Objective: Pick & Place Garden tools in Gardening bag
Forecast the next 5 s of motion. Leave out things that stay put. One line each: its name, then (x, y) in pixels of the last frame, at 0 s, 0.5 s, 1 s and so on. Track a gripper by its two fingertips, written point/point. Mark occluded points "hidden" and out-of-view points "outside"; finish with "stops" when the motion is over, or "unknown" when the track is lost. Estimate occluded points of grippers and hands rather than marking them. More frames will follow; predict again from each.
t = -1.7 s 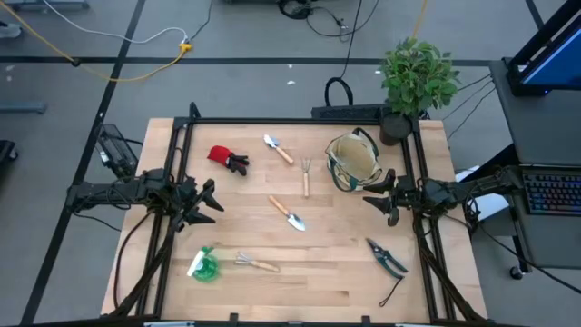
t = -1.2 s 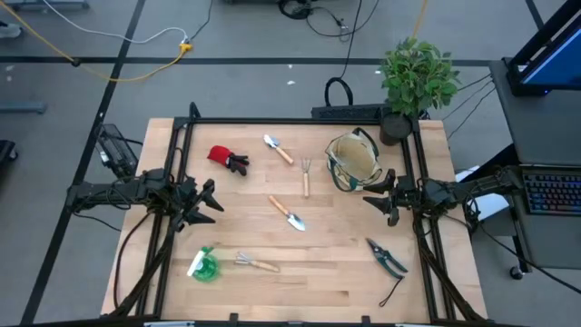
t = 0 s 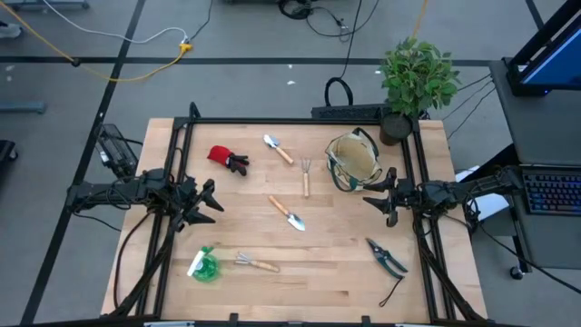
robot's left gripper: (224, 213)/(216, 224) (227, 199)/(220, 210) (220, 174)/(213, 181) (224, 179)/(227, 183) (212, 210)/(219, 216) (192, 241)/(204, 247) (186, 257)/(198, 263) (191, 255)/(202, 262) (192, 256)/(203, 264) (188, 255)/(199, 263) (192, 257)/(197, 260)

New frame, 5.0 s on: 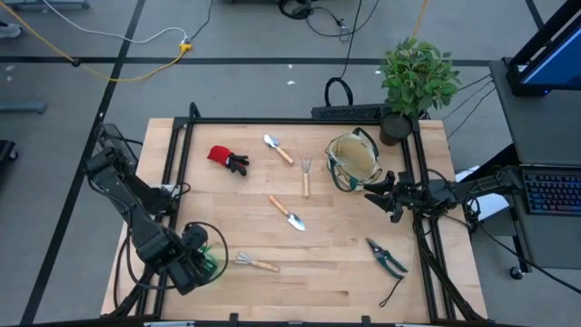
green spray bottle: (203, 264) (214, 259) (231, 241) (289, 200) (328, 174) (352, 139) (350, 139) (348, 143) stops
robot's left gripper: (192, 257)/(197, 260) (201, 253)/(204, 255) (216, 232)/(218, 234) (271, 194)/(272, 197) (307, 169)/(309, 171) (334, 133)/(336, 135) (332, 133)/(334, 136) (333, 139)/(335, 141) stops
robot's right gripper: (364, 196)/(364, 189) (364, 196)/(364, 189) (364, 196)/(364, 189) (364, 197)/(363, 191) (367, 214)/(364, 205) stops

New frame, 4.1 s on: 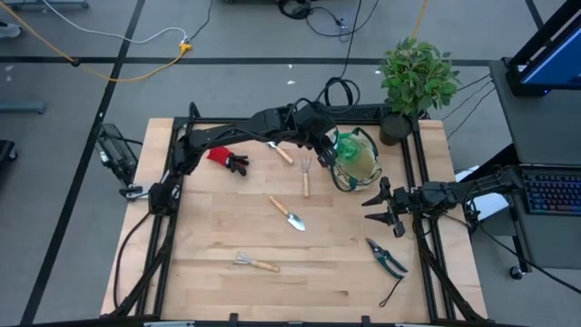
green spray bottle: (346, 147) (345, 146) (345, 146) (344, 145) (343, 145) (344, 145) (346, 147) (349, 158) stops
robot's left gripper: (331, 141)/(333, 143) (331, 139)/(332, 141) (330, 138)/(332, 141) (330, 139)/(332, 142) (330, 138)/(332, 141) (333, 141)/(334, 144) (333, 141)/(335, 145) (331, 133)/(335, 143) (299, 124)/(307, 135) (245, 142)/(254, 151) (208, 146)/(215, 156)

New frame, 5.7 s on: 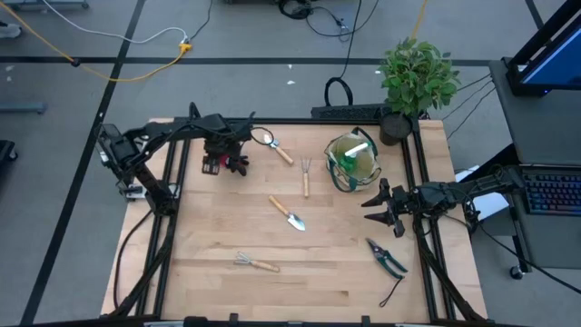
red and black gloves: (228, 159) (231, 161) (234, 163) (252, 162) (278, 151) (293, 153) (299, 160) (306, 167) (310, 170) (310, 167) (330, 150)
robot's left gripper: (211, 149)/(209, 160) (222, 150)/(220, 160) (224, 163)/(224, 167) (237, 170)/(237, 171) (280, 164)/(281, 164) (296, 167)/(297, 167) (303, 177)/(303, 178) (313, 183)/(313, 184) (314, 186)/(314, 187) (313, 183)/(315, 190) (304, 180)/(311, 194)
robot's right gripper: (365, 217)/(362, 207) (365, 216)/(362, 208) (364, 209)/(362, 201) (371, 192)/(369, 184) (371, 192)/(368, 183) (336, 197)/(336, 184) (314, 189)/(318, 169) (307, 179)/(313, 159) (306, 177)/(309, 165) (309, 170)/(309, 168) (336, 146)/(338, 144)

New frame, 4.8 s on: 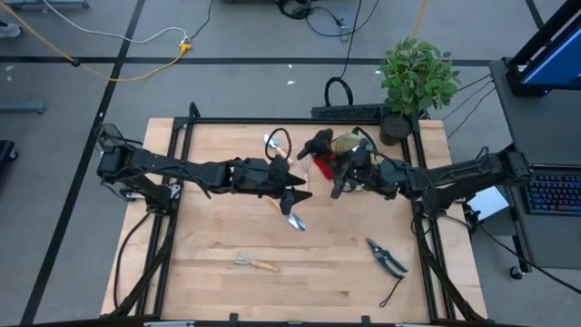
red and black gloves: (320, 152) (345, 146) (351, 147) (354, 146) (355, 145) (356, 148) (356, 154) (358, 161) (360, 164) stops
robot's left gripper: (307, 182)/(313, 194) (302, 177)/(310, 192) (301, 177)/(309, 192) (301, 176)/(309, 191) (301, 176)/(309, 192) (301, 176)/(309, 192) (301, 174)/(309, 190) (301, 170)/(309, 186) (301, 170)/(308, 186) (290, 172)/(297, 189) (283, 163)/(292, 178)
robot's right gripper: (322, 154)/(324, 151) (346, 147)/(348, 146) (355, 148)/(357, 147) (354, 150)/(360, 146) (351, 150)/(362, 142) (350, 151)/(363, 142) (352, 157)/(364, 146) (358, 162)/(370, 150) (361, 163)/(372, 151) (358, 174)/(365, 163) (358, 201)/(358, 189)

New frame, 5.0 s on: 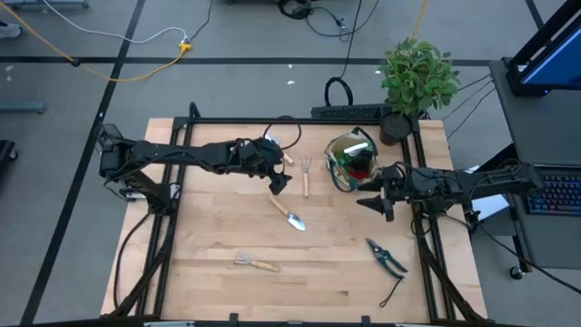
wooden-handled hand rake: (257, 263) (257, 263) (257, 263) (257, 263) hidden hidden hidden hidden (310, 193) (311, 188) (311, 186)
robot's left gripper: (283, 163)/(292, 178) (274, 177)/(284, 191) (244, 215)/(259, 225) (259, 230)/(261, 252) (265, 249)/(260, 270) (264, 256)/(259, 273) (267, 257)/(266, 261) (292, 229)/(292, 233) (317, 190)/(318, 193) (319, 182)/(320, 185) (319, 182)/(320, 185)
robot's right gripper: (358, 201)/(358, 189) (362, 216)/(361, 203) (365, 224)/(364, 209) (362, 224)/(360, 210) (362, 226)/(360, 212) (362, 226)/(361, 212) (361, 226)/(360, 213) (360, 225)/(353, 209) (344, 198)/(344, 181) (332, 185)/(332, 170) (318, 182)/(318, 167)

